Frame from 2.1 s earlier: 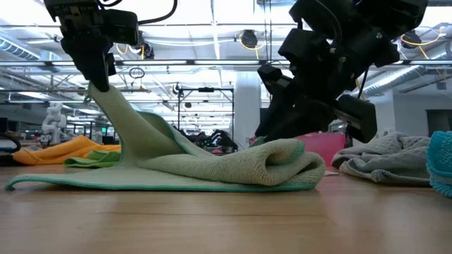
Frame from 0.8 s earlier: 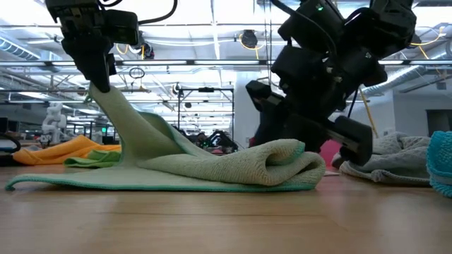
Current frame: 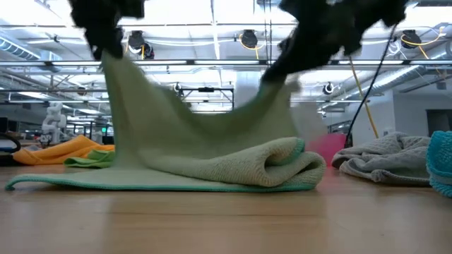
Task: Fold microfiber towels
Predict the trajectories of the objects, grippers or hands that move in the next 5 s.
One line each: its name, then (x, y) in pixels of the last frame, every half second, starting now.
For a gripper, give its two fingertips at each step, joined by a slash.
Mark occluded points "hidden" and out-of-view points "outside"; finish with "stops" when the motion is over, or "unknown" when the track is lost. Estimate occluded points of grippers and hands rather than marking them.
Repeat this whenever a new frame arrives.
light green microfiber towel: (192, 143) (209, 95) (228, 126) (242, 147) (244, 150) (245, 150) (245, 150) (245, 150) (245, 150) (245, 150) (243, 147)
robot's left gripper: (120, 59)/(120, 58) outside (137, 51)/(137, 50) (110, 97)/(96, 82) (121, 137)/(106, 136) (118, 168)/(100, 173) (127, 151)/(116, 154) (111, 159)/(95, 165) (121, 160)/(102, 170) (124, 155)/(106, 164) (123, 160)/(114, 165)
robot's right gripper: (264, 78)/(264, 78) outside (279, 18)/(279, 18) (292, 58)/(292, 58) (290, 58)/(290, 58) (286, 61)/(286, 61) stops

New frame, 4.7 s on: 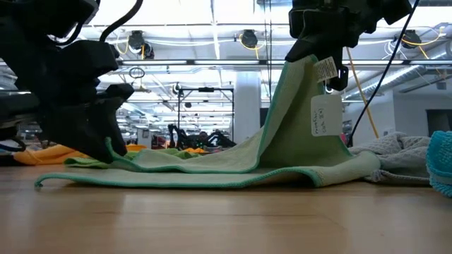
light green microfiber towel: (245, 150) (242, 145) (239, 139) (222, 135) (201, 130) (181, 125) (174, 129) (169, 138) (168, 143) (166, 140) (162, 146)
robot's left gripper: (124, 155)/(111, 162) (121, 162)/(114, 166) (119, 123)/(119, 123) outside outside (112, 30)/(112, 30) (111, 42)/(111, 42) (91, 83)/(91, 83) (97, 94)/(96, 94) (94, 86)/(93, 86) (89, 98)/(89, 98)
robot's right gripper: (287, 63)/(287, 63) (287, 63)/(287, 63) (286, 42)/(286, 42) outside outside (240, 43)/(240, 43) (241, 58)/(241, 58) (266, 103)/(266, 103) (253, 100)/(253, 100) (258, 110)/(258, 110) (261, 117)/(261, 117)

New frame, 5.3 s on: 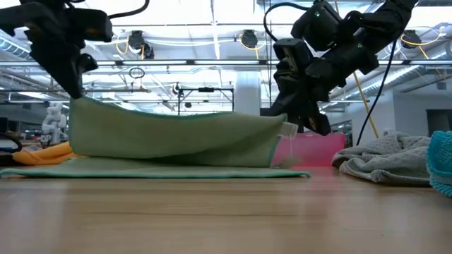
light green microfiber towel: (162, 145) (162, 147) (160, 152) (154, 163) (152, 164) (152, 165) (149, 166) (148, 167) (144, 169) stops
robot's left gripper: (77, 100)/(77, 100) (67, 114)/(66, 114) (64, 118)/(63, 117) (65, 107)/(62, 100) (107, 94)/(107, 87) (73, 161)/(71, 157) (39, 166)/(37, 161) (63, 159)/(61, 155) outside (98, 107)/(97, 97) (128, 59)/(129, 47)
robot's right gripper: (267, 121)/(267, 121) (272, 125)/(272, 126) (274, 120)/(275, 122) (274, 113)/(279, 127) (254, 98)/(260, 109) (258, 134)/(259, 136) (256, 157)/(256, 157) (243, 162)/(243, 162) (262, 159)/(263, 159) (255, 67)/(255, 67) (304, 53)/(304, 53)

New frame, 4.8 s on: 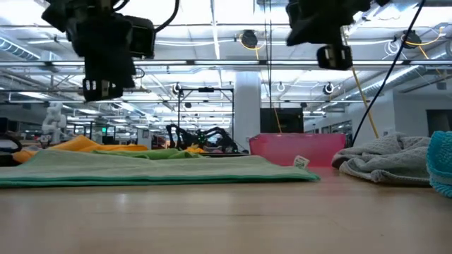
light green microfiber towel: (143, 170) (143, 170) (143, 170) (143, 170) (143, 170) (143, 170) (143, 170) (143, 170) (143, 170) (144, 170) (154, 158)
robot's left gripper: (129, 85)/(130, 74) (117, 46)/(120, 35) (84, 68)/(89, 60) (103, 89)/(102, 83) (136, 92)/(135, 91) (147, 46)/(145, 41) (200, 50)/(200, 40) (295, 92)/(320, 88) (293, 166)/(321, 174) (291, 186)/(292, 186) (287, 165)/(287, 166)
robot's right gripper: (288, 44)/(288, 44) (302, 60)/(302, 60) (325, 81)/(325, 81) (297, 88)/(297, 88) (277, 78)/(277, 78) (275, 74)/(276, 78) (322, 100)/(321, 104) (363, 104)/(359, 108) (376, 76)/(369, 81) (367, 84)/(361, 89) (349, 83)/(336, 93)

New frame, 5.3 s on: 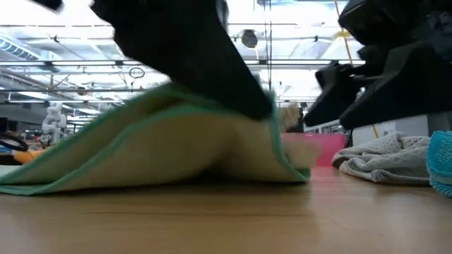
light green microfiber towel: (162, 147) (146, 134) (143, 134) (147, 120) (164, 106) (190, 93) (217, 79) (225, 88) (220, 112) (219, 118) (219, 121)
turquoise towel: (441, 163) (437, 171) (432, 173) (439, 172) (442, 170) (442, 167) (442, 164) stops
robot's left gripper: (259, 109)/(259, 109) (209, 73)/(208, 73) (204, 73)/(204, 73) (207, 72)/(206, 71) outside outside outside outside (199, 59)/(198, 58) (203, 70)/(203, 69) (203, 69)/(202, 68)
robot's right gripper: (339, 127)/(306, 126) (310, 189)/(273, 161) (291, 189)/(278, 178) (298, 170)/(297, 169) outside/(319, 0) outside outside outside outside (417, 30)/(359, 64) (319, 72)/(302, 99)

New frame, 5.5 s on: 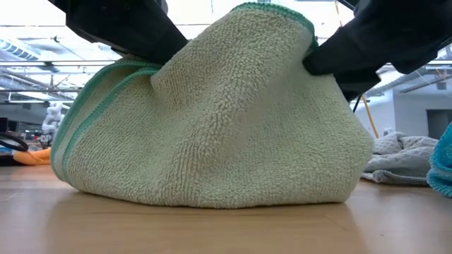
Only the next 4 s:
light green microfiber towel: (219, 123) (225, 91) (210, 79) (200, 86) (195, 107) (200, 139) (205, 148) (194, 144) (192, 150)
robot's left gripper: (202, 70)/(202, 69) (188, 27)/(187, 26) outside outside (180, 23)/(180, 23) (188, 86)/(188, 86) (188, 113)/(188, 113) (192, 78)/(193, 76) (174, 107)/(174, 107)
robot's right gripper: (303, 72)/(296, 82) (349, 16)/(348, 18) outside outside (267, 50)/(266, 51) (263, 94)/(263, 94) (264, 115)/(264, 115) (266, 98)/(266, 98) (264, 113)/(263, 113)

